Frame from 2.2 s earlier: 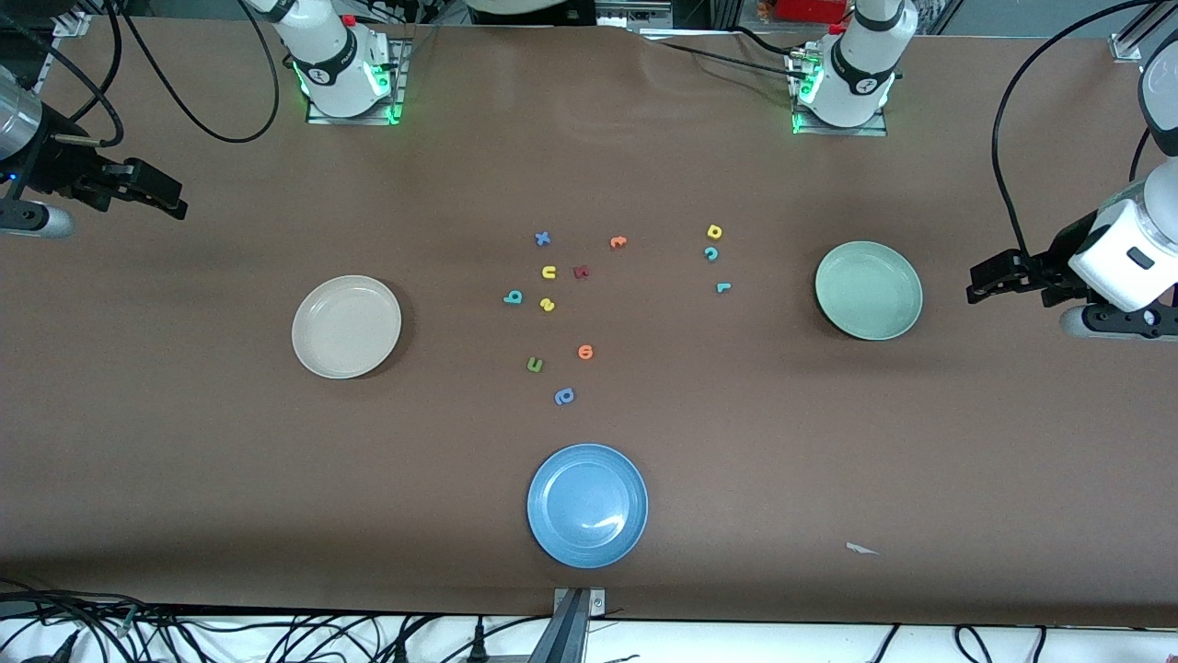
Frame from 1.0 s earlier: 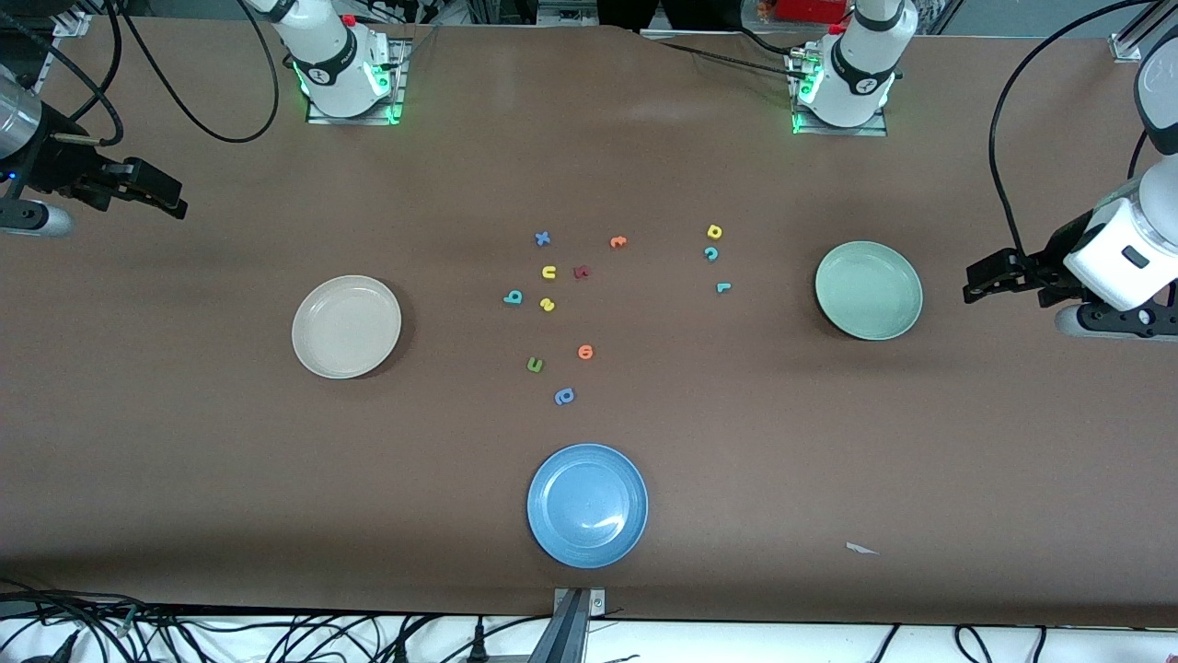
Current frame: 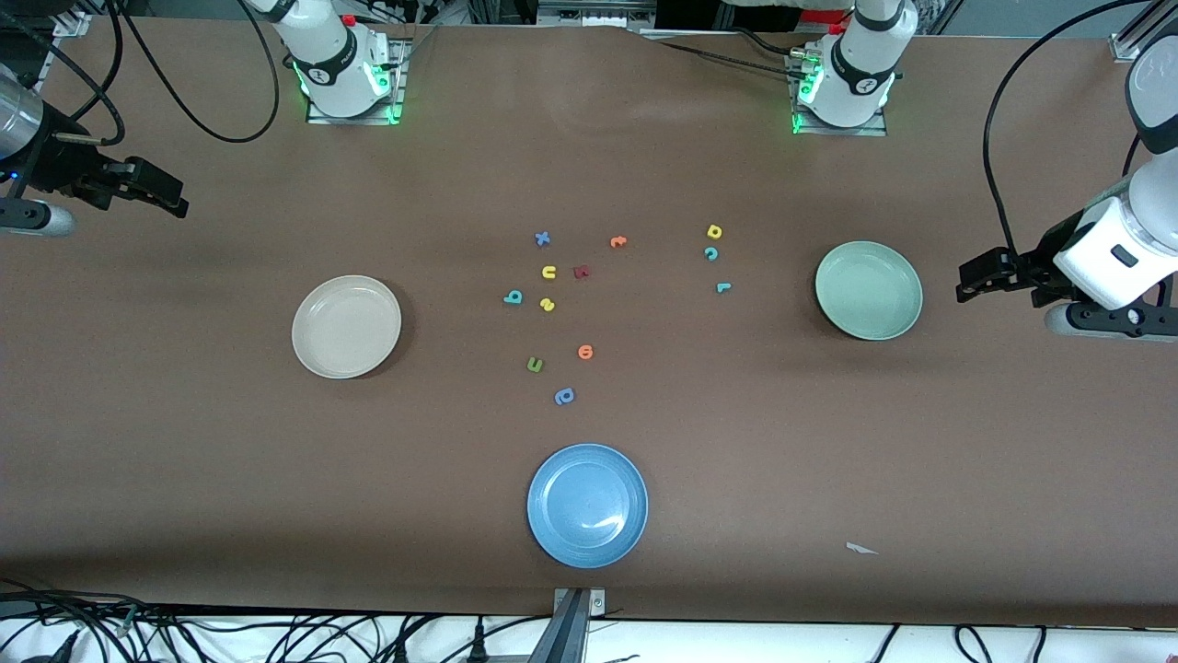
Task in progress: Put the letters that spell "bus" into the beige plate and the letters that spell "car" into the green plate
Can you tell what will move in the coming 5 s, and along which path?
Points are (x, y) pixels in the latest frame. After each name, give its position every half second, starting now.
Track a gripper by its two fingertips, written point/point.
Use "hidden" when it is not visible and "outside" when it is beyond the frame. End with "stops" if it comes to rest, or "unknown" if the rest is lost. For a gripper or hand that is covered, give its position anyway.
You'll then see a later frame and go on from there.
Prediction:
robot's right gripper: (112, 204)/(182, 211) (112, 204)/(182, 211) (112, 204)/(182, 211) (112, 203)/(183, 211) (113, 203)/(183, 210) (113, 203)/(183, 210) (113, 203)/(183, 210) (113, 203)/(183, 210) (113, 203)/(183, 210) (142, 207)/(212, 211) (298, 252)/(361, 254)

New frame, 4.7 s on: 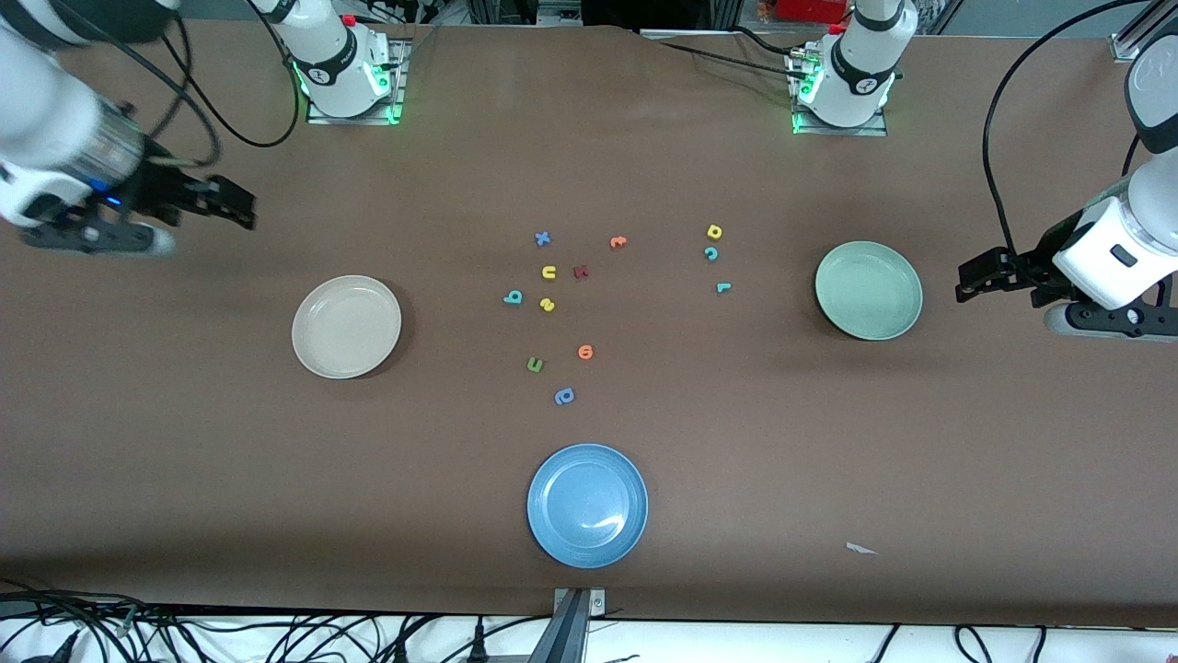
teal letter b: (513, 296) (513, 296) (513, 296) (513, 296) (513, 296) (513, 296) hidden hidden (511, 297) (485, 300) (426, 303)
robot's left gripper: (960, 294)/(1029, 299) (960, 294)/(1029, 300) (960, 294)/(1029, 300) (958, 287)/(1026, 293) (956, 280)/(1023, 285) (857, 250)/(917, 263) (759, 251)/(811, 260) (724, 231)/(766, 239) (713, 229)/(747, 233) (702, 231)/(732, 235) (697, 224)/(725, 228)
robot's right gripper: (184, 222)/(252, 225) (328, 258)/(389, 258) (390, 269)/(445, 274) (451, 276)/(483, 286) (483, 279)/(511, 295) (490, 284)/(516, 301) (493, 287)/(518, 306) (502, 289)/(525, 306) (505, 288)/(525, 303) (502, 298)/(513, 306) (429, 295)/(443, 301)

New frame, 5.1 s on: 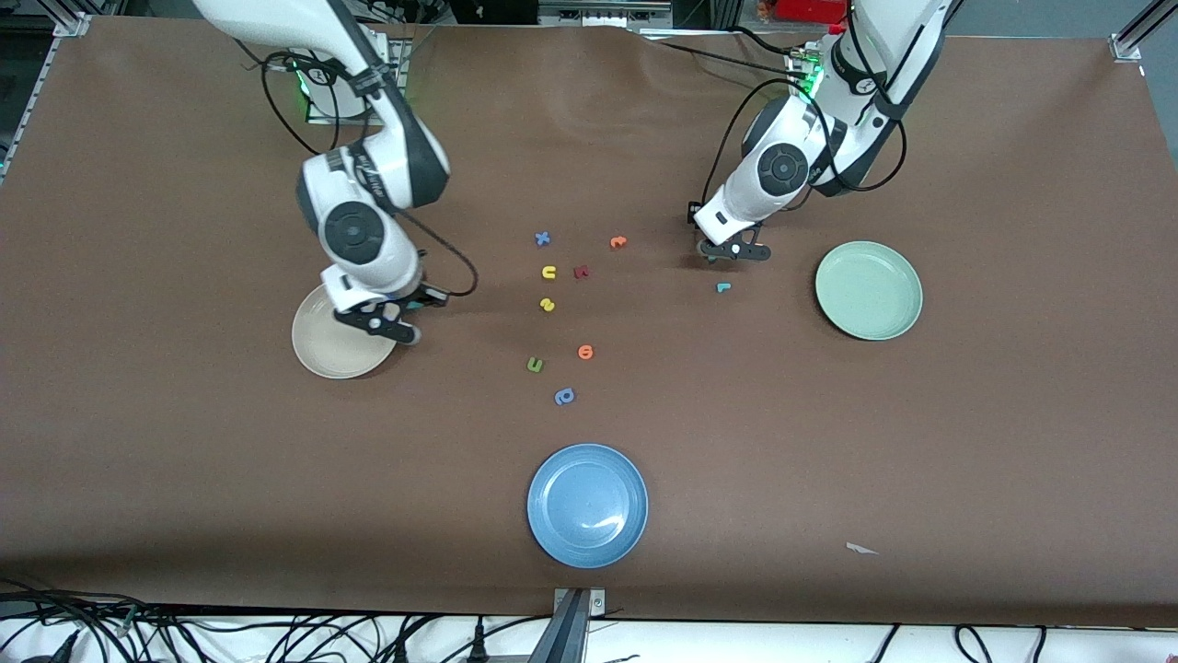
teal letter b: (416, 304) (360, 305) hidden (337, 300) (337, 300) (337, 300) (337, 300) (337, 300) (337, 300) hidden hidden
robot's left gripper: (696, 224)/(724, 227) (698, 223)/(722, 226) (700, 225)/(723, 227) (701, 226)/(722, 228) (705, 227)/(718, 228) (705, 227)/(717, 229) (704, 233)/(717, 234) (728, 256)/(741, 256) (811, 280)/(825, 281) (848, 281)/(863, 283) (821, 281)/(861, 285)
robot's right gripper: (410, 296)/(425, 301) (330, 298)/(345, 301) (320, 295)/(356, 299) (423, 277)/(451, 286) (507, 291)/(533, 306) (519, 306)/(543, 320) (531, 303)/(554, 317) (537, 302)/(557, 314) (543, 300)/(558, 309) (540, 302)/(551, 309) (457, 306)/(471, 310)

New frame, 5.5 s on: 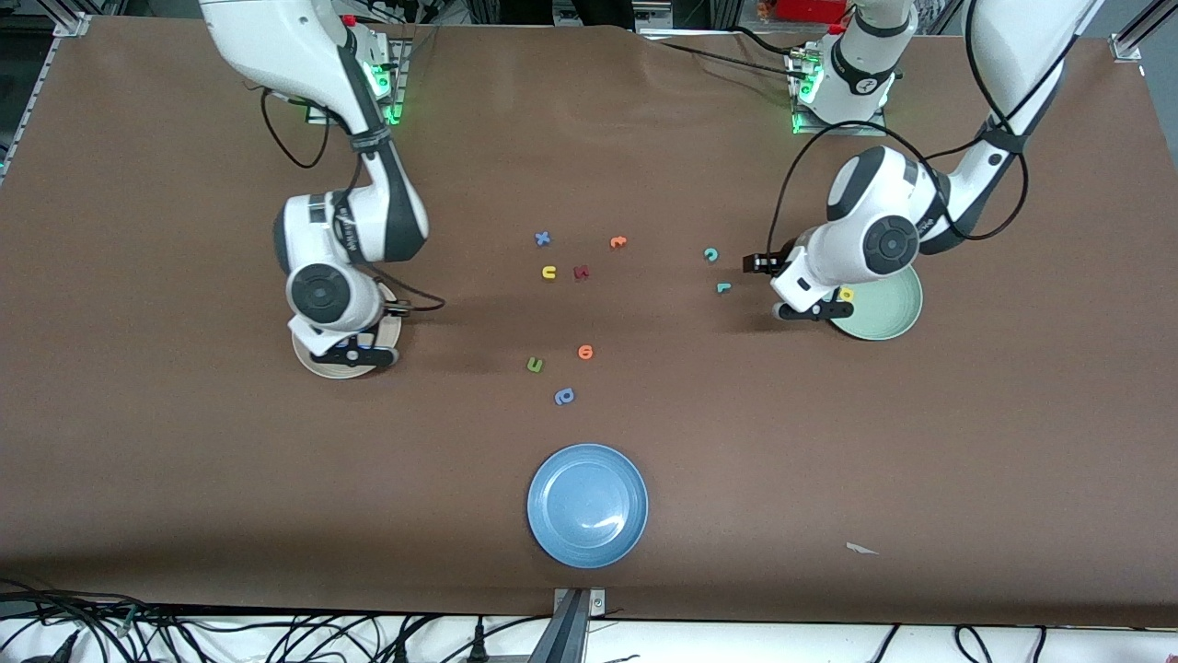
yellow letter u: (548, 271) (548, 271) (548, 271) (548, 271) (548, 271) hidden hidden hidden (539, 278) (468, 288) hidden
robot's left gripper: (748, 266)/(785, 265) (705, 261)/(741, 256) (688, 255)/(721, 248) (693, 253)/(725, 245) (697, 253)/(720, 247) (700, 252)/(713, 248) (701, 252)/(712, 249) (730, 272)/(741, 268) (792, 277)/(804, 275) (845, 273)/(858, 273) (871, 271)/(885, 272)
robot's right gripper: (368, 309)/(383, 310) (324, 308)/(358, 311) (410, 283)/(447, 299) (512, 254)/(536, 281) (538, 250)/(555, 274) (540, 260)/(555, 282) (541, 263)/(556, 282) (545, 264)/(557, 279) (544, 270)/(552, 280) (479, 278)/(490, 287) (377, 280)/(391, 287)

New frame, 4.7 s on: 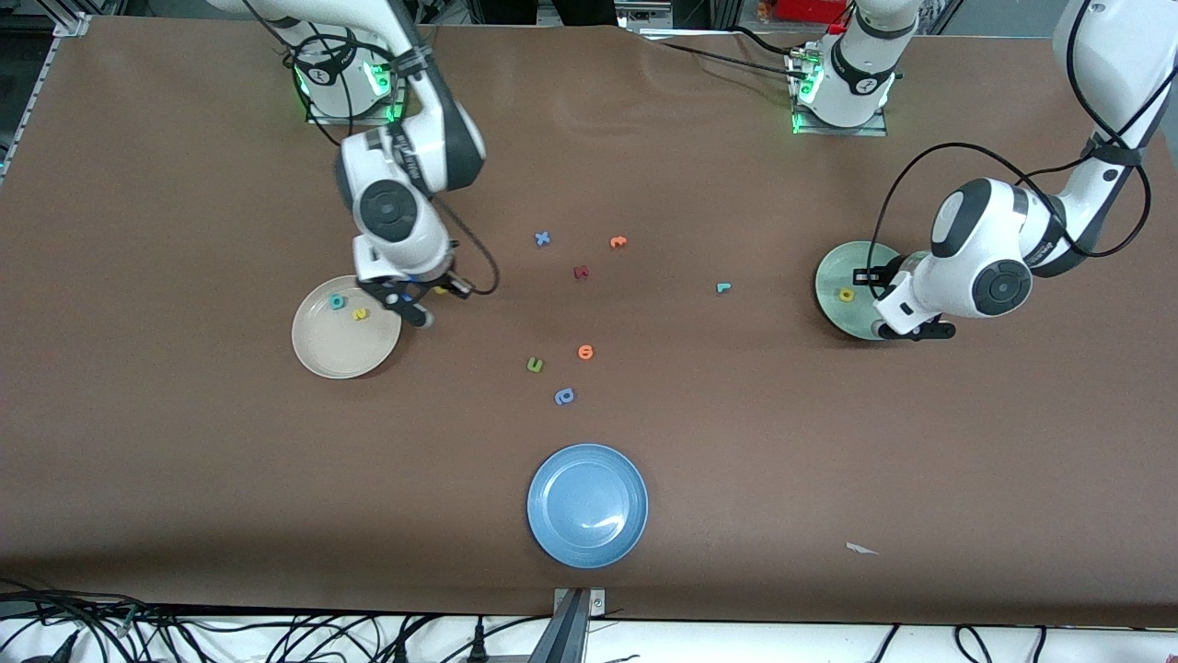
yellow letter u: (440, 291) hidden hidden (353, 296) stops
robot's left gripper: (860, 274)/(873, 274) (867, 271)/(888, 271) (824, 273)/(871, 270) (752, 284)/(797, 275) (714, 285)/(755, 274) (708, 287)/(746, 276) (716, 286)/(738, 280) (716, 292)/(736, 286) (715, 293)/(735, 286) (709, 290)/(730, 283) (706, 287)/(724, 280)
robot's right gripper: (441, 280)/(454, 288) (360, 279)/(374, 284) (332, 279)/(360, 288) (332, 276)/(379, 286) (287, 272)/(347, 277) (230, 266)/(294, 272) (163, 260)/(235, 260) (120, 222)/(186, 226) (104, 206)/(174, 210) stops

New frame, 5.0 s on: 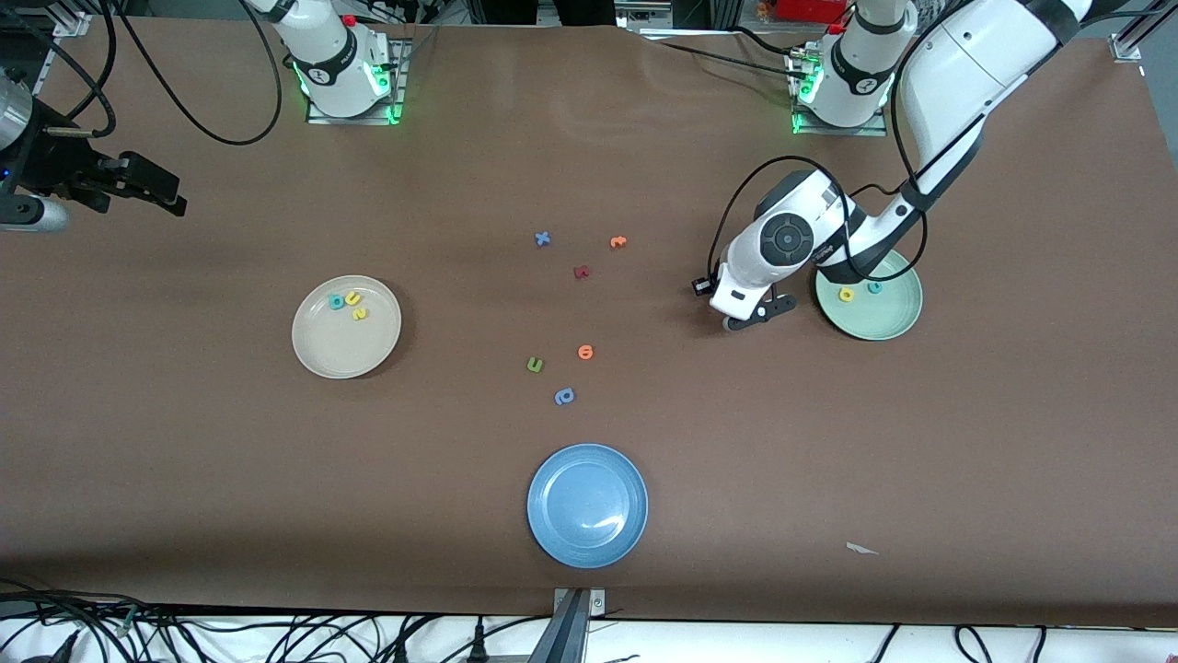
robot's left gripper: (706, 287)/(723, 280) (709, 284)/(716, 281) (712, 283)/(716, 282) (746, 292)/(751, 290) (815, 289)/(820, 288) (872, 272)/(877, 272) (865, 280)/(903, 277) (893, 315)/(949, 310) (914, 336)/(979, 332) (935, 351)/(997, 346) (942, 347)/(999, 344)

